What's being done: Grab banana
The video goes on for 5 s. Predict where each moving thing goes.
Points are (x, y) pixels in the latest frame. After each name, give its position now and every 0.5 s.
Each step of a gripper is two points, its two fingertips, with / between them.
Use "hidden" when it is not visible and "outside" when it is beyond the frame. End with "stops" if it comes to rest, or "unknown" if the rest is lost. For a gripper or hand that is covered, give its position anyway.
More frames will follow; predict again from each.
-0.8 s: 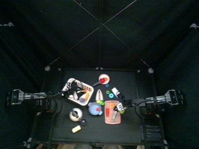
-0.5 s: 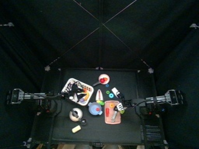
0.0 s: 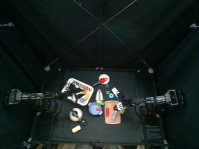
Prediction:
robot's left gripper: (84, 91)/(86, 97) (83, 92)/(85, 98) (83, 92)/(84, 98) (84, 96)/(84, 103) (84, 96)/(84, 103) (83, 89)/(85, 95) (80, 85)/(84, 89) (80, 88)/(84, 92) (81, 91)/(85, 95) (83, 92)/(87, 97) (85, 93)/(89, 98)
robot's right gripper: (113, 109)/(117, 107) (113, 107)/(117, 105) (112, 107)/(116, 105) (109, 102)/(112, 97) (109, 99)/(111, 94) (109, 101)/(111, 95) stops

